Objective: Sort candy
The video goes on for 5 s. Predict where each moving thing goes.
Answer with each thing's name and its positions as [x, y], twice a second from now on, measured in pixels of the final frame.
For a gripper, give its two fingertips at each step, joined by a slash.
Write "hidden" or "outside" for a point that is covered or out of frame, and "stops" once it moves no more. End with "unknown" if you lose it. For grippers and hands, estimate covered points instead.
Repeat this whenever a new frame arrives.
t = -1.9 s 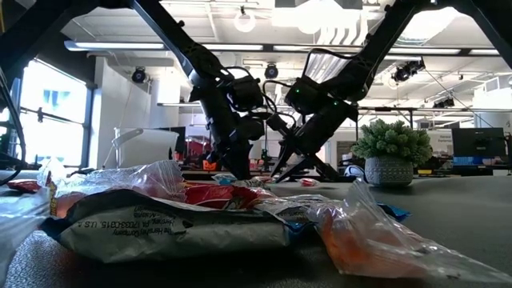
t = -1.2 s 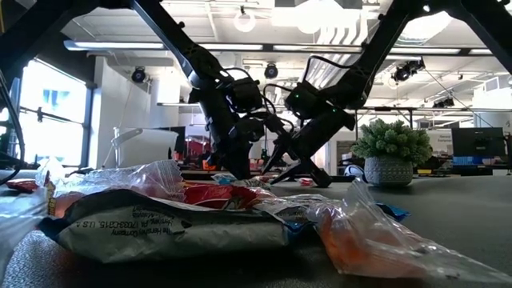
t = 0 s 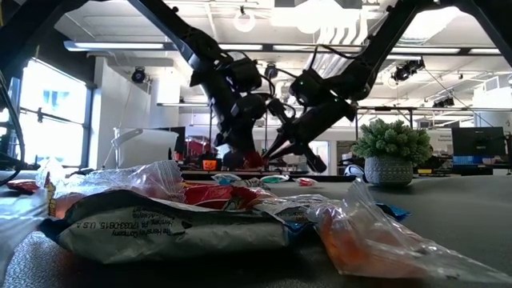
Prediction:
red wrapped candy: [254, 161] [263, 138] [267, 132] [267, 132] [266, 134] [266, 136] [272, 120] [283, 60] [289, 23] [290, 10] [289, 7]
left gripper: [250, 161]/[256, 158] [259, 136]/[264, 133] [262, 131]/[267, 127] [261, 131]/[266, 127] [259, 134]/[264, 130] [256, 132]/[260, 127] [260, 87]/[264, 78] [263, 32]/[265, 23] [273, 21]/[275, 10] [279, 21]/[282, 10] [284, 13]/[285, 6]
right gripper: [262, 158]/[265, 161] [268, 130]/[272, 133] [274, 124]/[277, 127] [275, 125]/[278, 127] [274, 125]/[277, 128] [273, 126]/[277, 128] [277, 110]/[280, 112] [290, 50]/[293, 52] [297, 12]/[301, 15] [297, 2]/[301, 4] [296, 0]/[300, 2]

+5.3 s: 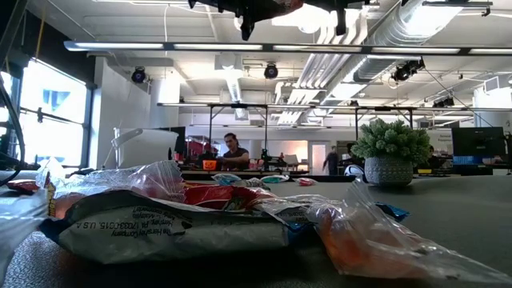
left gripper: [286, 11]/[286, 7] [286, 12]/[286, 8] outside outside outside outside outside [145, 62]/[155, 61] [123, 110]/[134, 110] [105, 152]/[117, 152] [104, 170]/[120, 169]
right gripper: [296, 0]/[300, 2] [295, 0]/[300, 2] [317, 16]/[323, 24] [338, 33]/[346, 45] [356, 46]/[365, 63] [358, 48]/[367, 65] [360, 51]/[369, 67] [362, 54]/[370, 69] [359, 57]/[369, 72] [355, 62]/[367, 76] [348, 74]/[359, 86]

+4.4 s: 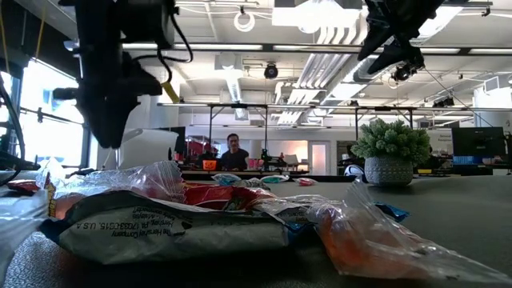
left gripper: [105, 148]/[117, 149] [104, 166]/[119, 165] [106, 182]/[122, 179] [115, 182]/[125, 180] [134, 158]/[141, 155] [150, 129]/[157, 124] [149, 148]/[157, 138] [150, 171]/[160, 162] [140, 181]/[154, 175] [139, 181]/[150, 177] [138, 182]/[146, 179]
right gripper: [357, 60]/[368, 74] [350, 72]/[360, 84] [343, 80]/[354, 92] [340, 79]/[352, 90] [340, 78]/[351, 89] [339, 77]/[350, 88] [339, 74]/[350, 87] stops

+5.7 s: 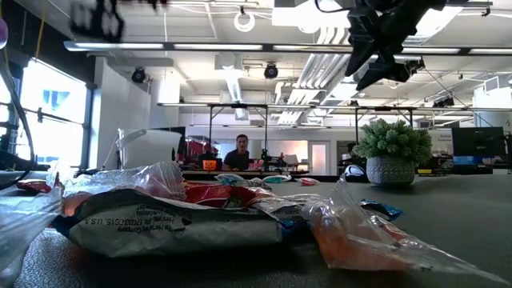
left gripper: [154, 11]/[165, 5] outside outside outside outside [47, 102]/[57, 102] [62, 149]/[68, 148] [50, 174]/[58, 171] [50, 183]/[66, 181] [56, 185]/[70, 183] [62, 185]/[71, 184]

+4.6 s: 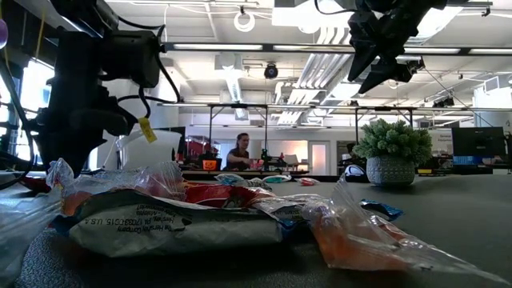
left gripper: [58, 186]/[70, 183] [63, 185]/[71, 184] [67, 184]/[73, 183] [72, 184]/[79, 183] [81, 186]/[90, 184] [98, 186]/[110, 183] [135, 183]/[150, 179] [146, 177]/[157, 172] [110, 169]/[124, 166] [114, 175]/[130, 171] [118, 181]/[137, 176]
right gripper: [349, 81]/[359, 94] [348, 81]/[358, 94] [346, 81]/[356, 93] [344, 80]/[355, 93] [340, 78]/[352, 92] [278, 79]/[289, 100] [248, 99]/[260, 123] [238, 105]/[250, 130] [239, 101]/[250, 127] stops

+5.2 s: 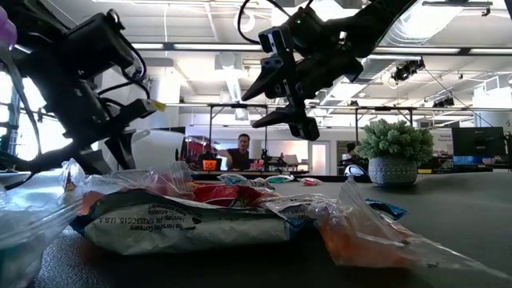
left gripper: [120, 183]/[139, 178] [125, 185]/[142, 180] [134, 183]/[142, 181] [146, 118]/[152, 113] [154, 78]/[158, 72] outside outside outside outside outside outside
right gripper: [242, 99]/[252, 126] [242, 99]/[252, 126] [242, 99]/[252, 126] [244, 102]/[255, 129] [252, 109]/[263, 136] [267, 122]/[280, 147] [259, 101]/[271, 130] [245, 71]/[256, 105] [237, 33]/[245, 72] [272, 2]/[278, 25] [324, 7]/[333, 24]

